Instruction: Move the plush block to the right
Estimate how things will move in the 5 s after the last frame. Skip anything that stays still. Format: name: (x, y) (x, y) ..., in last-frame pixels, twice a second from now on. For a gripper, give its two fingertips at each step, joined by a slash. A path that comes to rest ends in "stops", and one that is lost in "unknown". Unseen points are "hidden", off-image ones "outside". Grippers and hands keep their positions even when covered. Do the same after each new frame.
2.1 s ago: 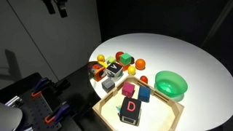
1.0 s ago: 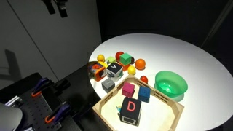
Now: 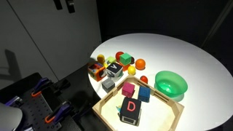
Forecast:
gripper: (71, 14)/(61, 11) (80, 25)/(70, 21) (90, 37)/(80, 32) (94, 44)/(83, 39) (94, 44)/(83, 39) (95, 54)/(85, 48) (99, 62)/(89, 56) (100, 69)/(90, 64) (100, 71)/(90, 66) (101, 72)/(91, 68) (102, 75)/(93, 71)

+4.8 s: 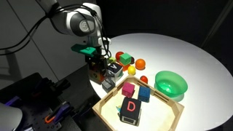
colorful plush block: (97, 73) (98, 72) (98, 65) (102, 68) (106, 70) (110, 81) (110, 92) (110, 99) (109, 97) (108, 91) (110, 91)
gripper: (102, 74)/(91, 70) (102, 74)/(95, 70) (100, 66)/(94, 63) (102, 64)/(97, 61) (106, 70)/(101, 66) (108, 80)/(104, 75) (108, 93)/(104, 86) (107, 101)/(103, 93) (109, 100)/(101, 85) (108, 92)/(99, 80) (107, 91)/(101, 84)

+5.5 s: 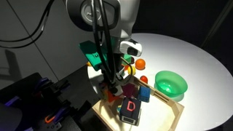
colorful plush block: (111, 92) (118, 90) (123, 88) (135, 86) (149, 93) (154, 104) (158, 114) (159, 116) stops
gripper: (109, 90)/(105, 85) (113, 88)/(110, 82) (119, 87)/(117, 79) (128, 82)/(126, 74) (138, 88)/(136, 80) (141, 95)/(137, 77) (140, 91)/(134, 71) (131, 82)/(124, 65) (122, 76)/(112, 62) (114, 66)/(103, 55) (106, 57)/(95, 47)

